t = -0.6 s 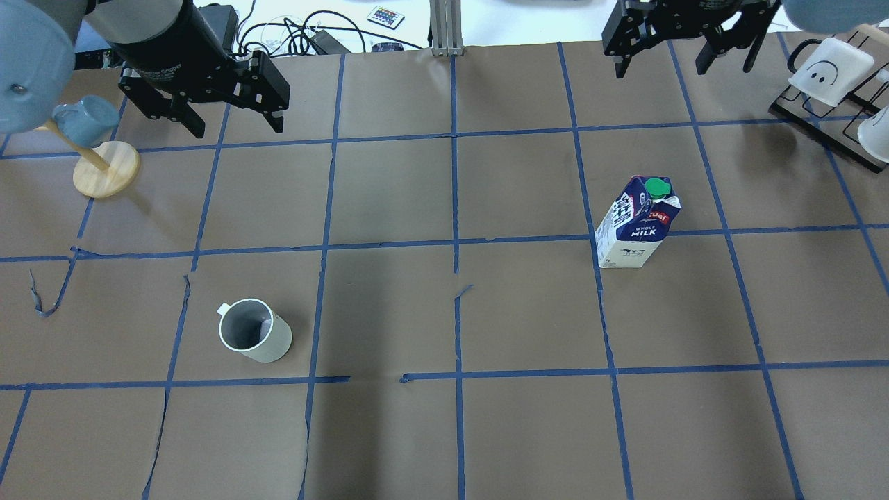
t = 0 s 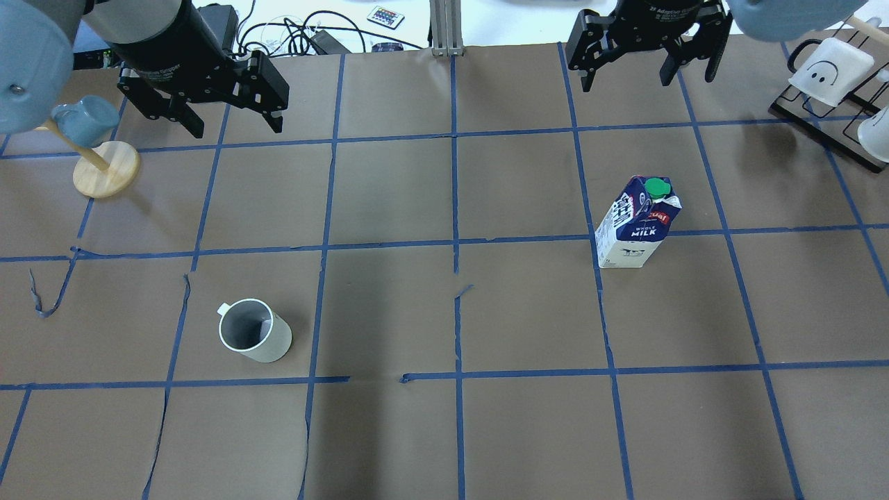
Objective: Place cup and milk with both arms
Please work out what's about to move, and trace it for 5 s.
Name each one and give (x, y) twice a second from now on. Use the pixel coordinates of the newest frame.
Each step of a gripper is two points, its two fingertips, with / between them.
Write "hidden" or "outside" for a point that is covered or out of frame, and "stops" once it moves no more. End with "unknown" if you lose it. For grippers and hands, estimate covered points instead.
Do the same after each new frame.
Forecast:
white mug: (256, 331) (256, 331) (256, 331) (256, 331) (256, 331) (256, 331) (256, 331) (256, 333) (296, 333) (377, 323) (423, 328)
robot's left gripper: (204, 132)/(276, 126) (205, 132)/(277, 126) (205, 132)/(277, 126) (205, 133)/(277, 127) (203, 133)/(275, 128) (221, 197)/(288, 192) (238, 301)/(298, 298) (261, 337)/(297, 335) (283, 330)/(286, 329) (384, 303)/(386, 302) (471, 321)/(473, 319)
robot's right gripper: (590, 84)/(662, 79) (587, 91)/(659, 86) (587, 93)/(658, 88) (587, 89)/(659, 84) (585, 86)/(657, 82) (584, 84)/(656, 80) (589, 89)/(661, 85) (627, 118)/(693, 114) (624, 183)/(681, 178) (623, 202)/(680, 197) (625, 206)/(680, 201)

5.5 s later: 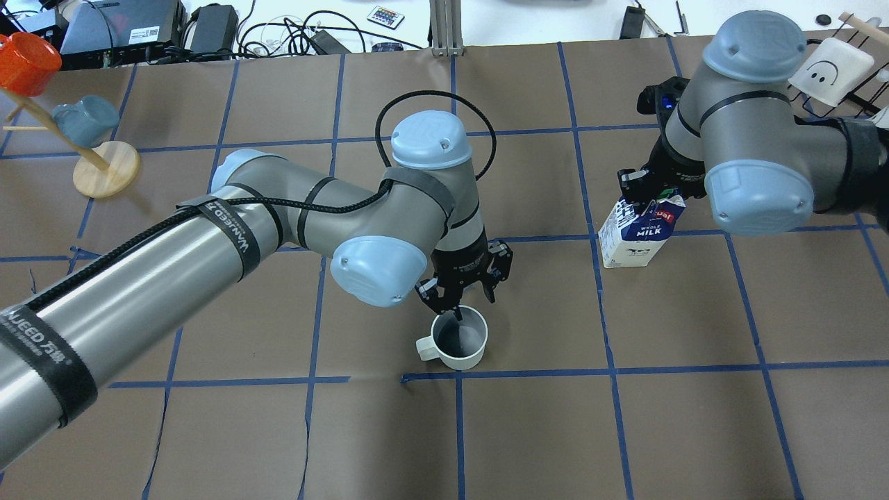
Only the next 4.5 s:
blue and white milk carton: (640, 224) (628, 224) (557, 249) (529, 303) (511, 312) stops
robot's left gripper: (461, 314)/(487, 300) (362, 234)/(420, 214) (267, 190)/(337, 181) (245, 179)/(318, 172) (237, 177)/(310, 169) (230, 171)/(303, 162) (218, 167)/(293, 160) stops
robot's right gripper: (639, 207)/(664, 205) (632, 197)/(652, 196) (557, 225)/(575, 226) (524, 282)/(542, 283) (503, 296)/(521, 297) (505, 300)/(523, 300) (497, 299)/(533, 299) (506, 198)/(573, 196) (596, 91)/(670, 87) (611, 92)/(685, 88)

